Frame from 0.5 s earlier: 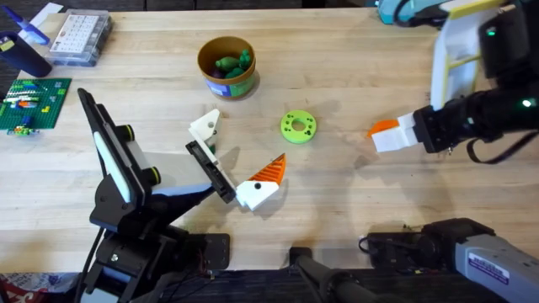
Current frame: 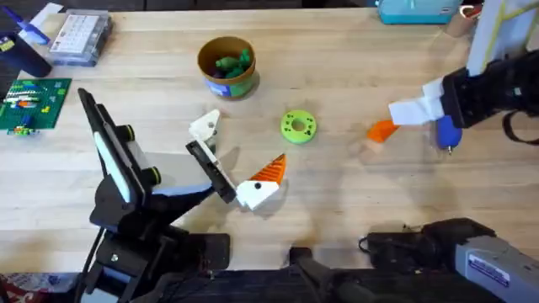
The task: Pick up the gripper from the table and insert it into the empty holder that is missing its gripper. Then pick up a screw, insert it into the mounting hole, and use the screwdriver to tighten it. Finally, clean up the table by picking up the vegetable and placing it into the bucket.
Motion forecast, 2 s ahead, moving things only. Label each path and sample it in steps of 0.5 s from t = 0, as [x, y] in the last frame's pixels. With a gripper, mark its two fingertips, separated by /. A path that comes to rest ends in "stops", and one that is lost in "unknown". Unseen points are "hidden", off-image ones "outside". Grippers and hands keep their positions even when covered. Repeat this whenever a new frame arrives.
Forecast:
right gripper: [393, 120]/[397, 114] [380, 151]/[406, 115] [379, 148]/[399, 120] [383, 141]/[396, 123] [386, 136]/[393, 125]

